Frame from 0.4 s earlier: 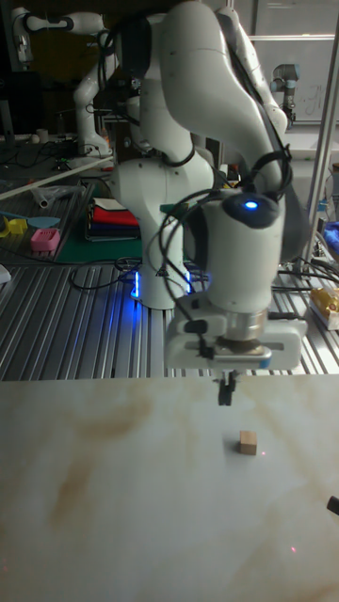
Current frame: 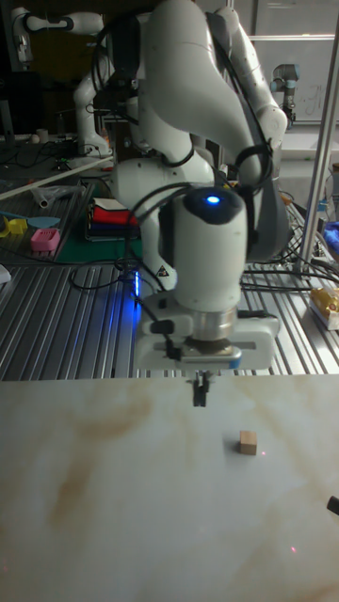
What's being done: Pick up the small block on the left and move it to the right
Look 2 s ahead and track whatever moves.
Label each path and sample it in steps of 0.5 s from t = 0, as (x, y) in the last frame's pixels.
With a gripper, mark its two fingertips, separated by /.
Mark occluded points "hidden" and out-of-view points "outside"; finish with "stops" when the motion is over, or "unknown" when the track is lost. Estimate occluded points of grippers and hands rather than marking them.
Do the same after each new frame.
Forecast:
robot gripper: (196, 405)/(203, 406) (181, 407)/(188, 407) (168, 408)/(175, 408) (164, 407)/(171, 407) (165, 406)/(172, 406)

